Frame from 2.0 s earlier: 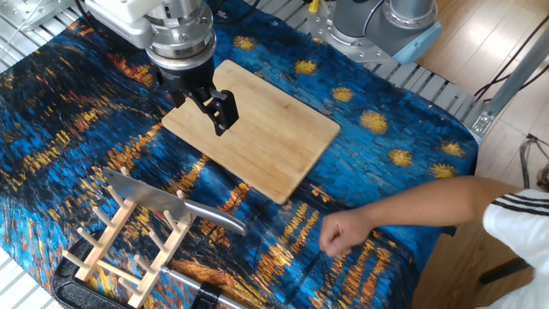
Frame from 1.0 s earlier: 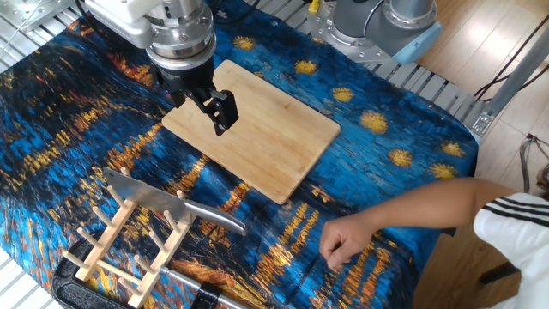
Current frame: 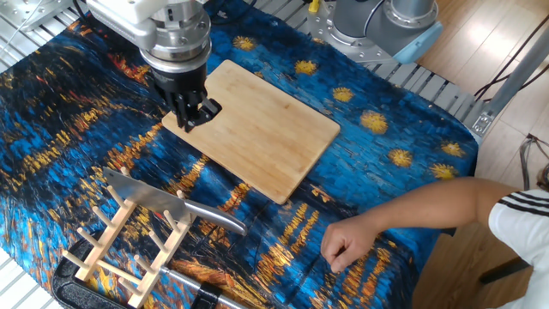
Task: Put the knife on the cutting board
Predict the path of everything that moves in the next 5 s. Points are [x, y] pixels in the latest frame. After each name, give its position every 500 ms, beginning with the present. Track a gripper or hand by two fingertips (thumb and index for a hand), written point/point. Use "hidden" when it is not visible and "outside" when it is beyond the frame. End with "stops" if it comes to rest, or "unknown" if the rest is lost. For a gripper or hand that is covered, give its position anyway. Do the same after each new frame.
wooden cutting board: [251, 130] [251, 130] [251, 130] [251, 130] [251, 130] [251, 130] [251, 130] [251, 130] [250, 130] [229, 133] [228, 133]
human hand: [325, 257]/[335, 255] [325, 257]/[335, 255] [325, 257]/[335, 255] [325, 257]/[335, 255] [325, 257]/[335, 255] [325, 257]/[335, 255] [325, 257]/[335, 255] [324, 240]/[331, 232] [317, 160]/[312, 124] [293, 176]/[292, 154] [293, 173]/[292, 152]
gripper: [188, 124]/[188, 124] [186, 124]/[186, 124] [189, 125]/[188, 125] [190, 126]/[189, 126] [188, 127]/[187, 126] [196, 126]/[192, 124] [207, 136]/[183, 128] [192, 153]/[168, 151] [184, 154]/[160, 158] [183, 145]/[153, 157] [188, 135]/[153, 150]

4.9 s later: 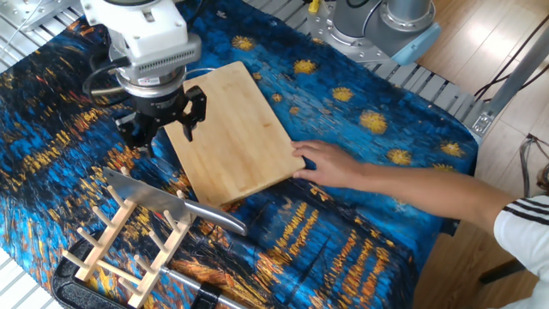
wooden cutting board: [229, 133] [225, 131] [221, 130] [204, 127] stops
human hand: [293, 175]/[292, 154] [292, 167]/[293, 147] [289, 167]/[289, 149] [277, 184]/[268, 172] [317, 252]/[311, 245] [322, 265]/[318, 259] stops
gripper: [188, 136]/[152, 151] [186, 141]/[153, 158] [169, 154]/[138, 174] [162, 167]/[132, 189] [161, 175]/[134, 197] [164, 177]/[138, 199] [166, 178]/[143, 199] [168, 183]/[149, 200] [163, 188]/[153, 197] [153, 196]/[152, 196] [148, 196]/[148, 196]

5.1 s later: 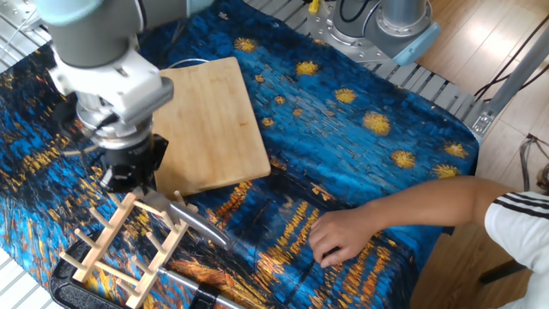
steel cleaver knife: [162, 205] [154, 191] [149, 177] [146, 153] [145, 132] [150, 122] [153, 110] [152, 101] [148, 103] [154, 96] [160, 96]
gripper: [146, 191]/[146, 191] [143, 173]/[142, 174] [141, 153]/[140, 153] [139, 123]/[138, 123] [155, 108]/[154, 107] [161, 105]/[161, 105] [168, 89]/[167, 89] [161, 86]/[160, 86] [159, 94]/[159, 93] [164, 86]/[164, 86] [172, 84]/[172, 84]

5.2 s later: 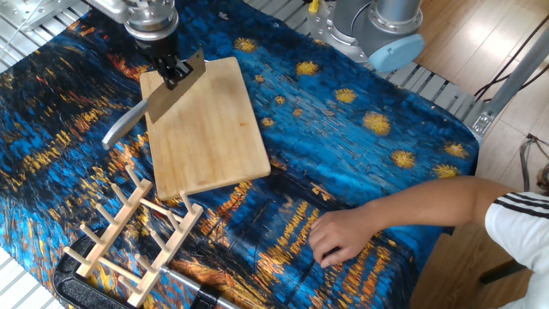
steel cleaver knife: [163, 96] [160, 100] [161, 101] [168, 100] [180, 99] [186, 99] [188, 102] [190, 106] [191, 108] [192, 110] [195, 112]
gripper: [172, 87]/[172, 86] [170, 91]/[169, 91] [171, 95]/[169, 93] [187, 94]/[170, 84] [191, 92]/[171, 82] [193, 96]/[173, 86] [196, 102]/[175, 93] [201, 105]/[180, 96] [205, 106]/[184, 97] [207, 107]/[186, 98] [211, 111]/[190, 102]

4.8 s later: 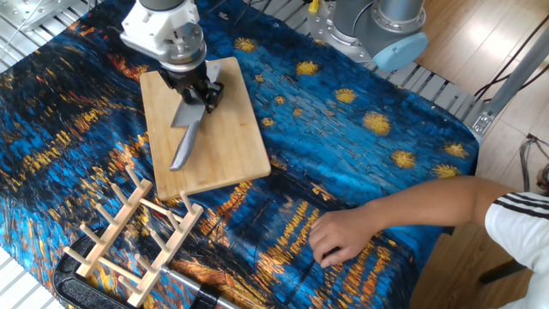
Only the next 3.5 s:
gripper: [209, 110]/[189, 101] [212, 113]/[191, 104] [208, 110]/[192, 102] [202, 93]/[194, 89] [195, 93]/[191, 90] [192, 94]/[184, 89] [207, 83]/[201, 79] [207, 81]/[204, 79]

